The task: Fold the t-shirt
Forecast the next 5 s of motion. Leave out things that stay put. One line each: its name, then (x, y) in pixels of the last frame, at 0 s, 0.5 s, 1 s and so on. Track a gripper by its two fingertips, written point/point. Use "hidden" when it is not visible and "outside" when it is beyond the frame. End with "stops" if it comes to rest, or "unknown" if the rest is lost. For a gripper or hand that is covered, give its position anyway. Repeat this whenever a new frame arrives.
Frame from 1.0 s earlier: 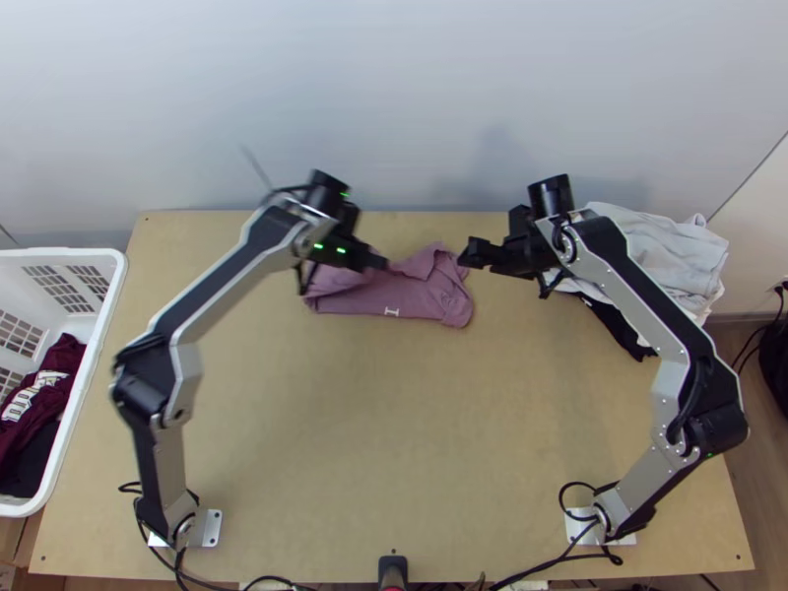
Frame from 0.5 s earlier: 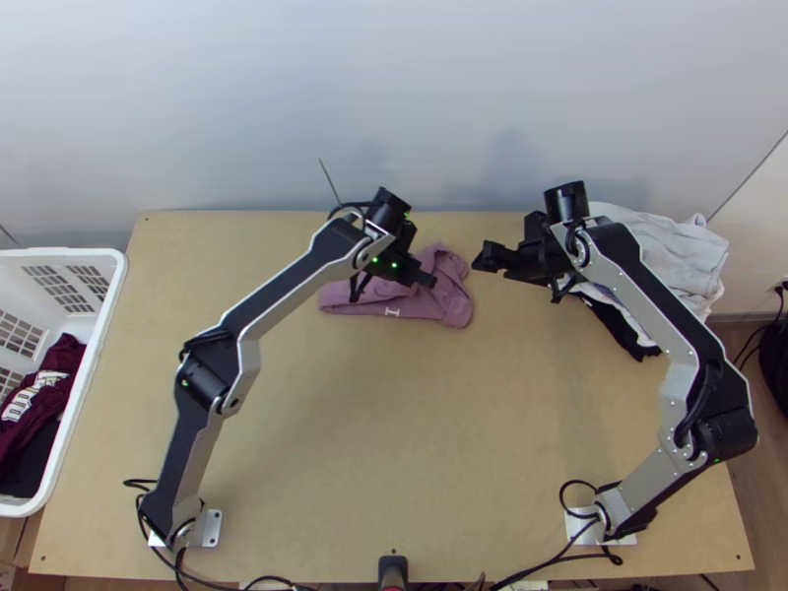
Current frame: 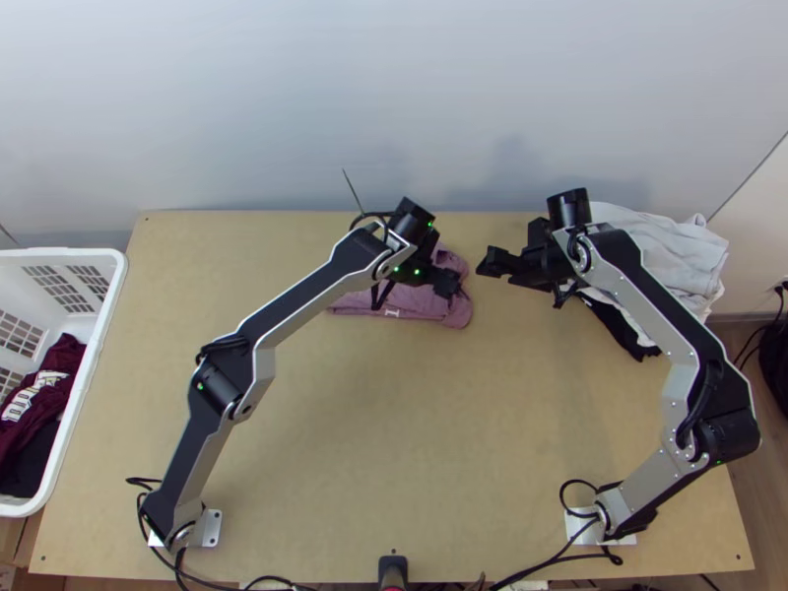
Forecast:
mauve t-shirt: (401, 287) (401, 287) (401, 287) (401, 287) (401, 287) (401, 285) (428, 272) (564, 236) (699, 199) (726, 195) (680, 212)
robot's left gripper: (426, 270)/(458, 284) (379, 238)/(418, 248) (319, 227)/(360, 230) (282, 240)/(324, 241) (273, 247)/(314, 247) (272, 251)/(313, 251) (260, 256)/(301, 254) (233, 271)/(275, 265) (222, 291)/(264, 283) (216, 304)/(257, 296) (193, 318)/(234, 307)
robot's right gripper: (475, 269)/(511, 280) (439, 278)/(476, 274) (413, 292)/(439, 257) (401, 328)/(411, 287) (388, 326)/(395, 286) (382, 307)/(385, 290) (386, 260)/(387, 258) (475, 166)/(478, 164) (748, 95)/(752, 96) outside (684, 174)/(686, 175)

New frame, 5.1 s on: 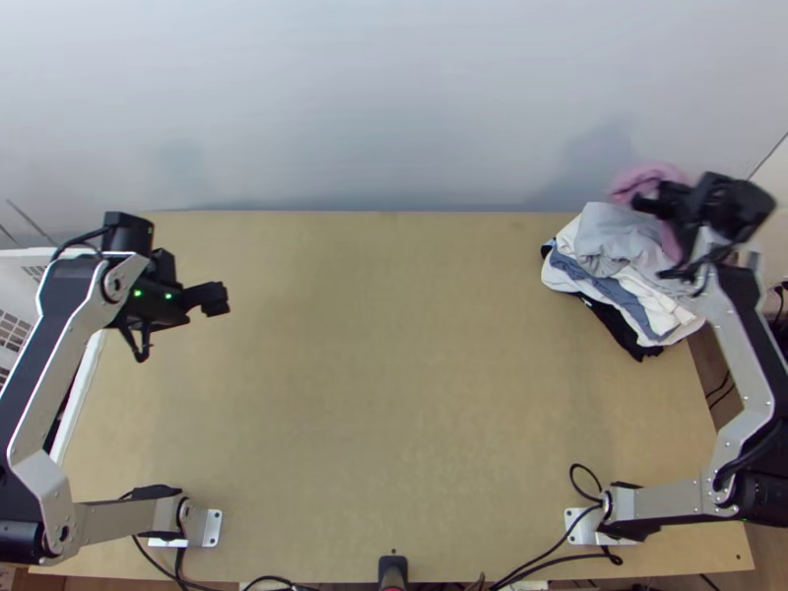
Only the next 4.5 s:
mauve t-shirt: (671, 215) (656, 237) (654, 244) stops
robot's left gripper: (186, 321)/(228, 309) (180, 325)/(222, 313) (186, 330)/(228, 319) (194, 340)/(236, 330) (195, 335)/(237, 324) (159, 304)/(208, 295) (113, 342)/(168, 331) (125, 367)/(176, 357) (139, 373)/(185, 361) (140, 374)/(185, 362)
robot's right gripper: (660, 178)/(663, 179) (624, 222)/(664, 230) (657, 180)/(705, 194) (626, 243)/(669, 253) (635, 233)/(681, 245) (596, 205)/(652, 202) (548, 298)/(602, 287) (559, 352)/(613, 342) (564, 357)/(618, 350) (564, 357)/(618, 350)

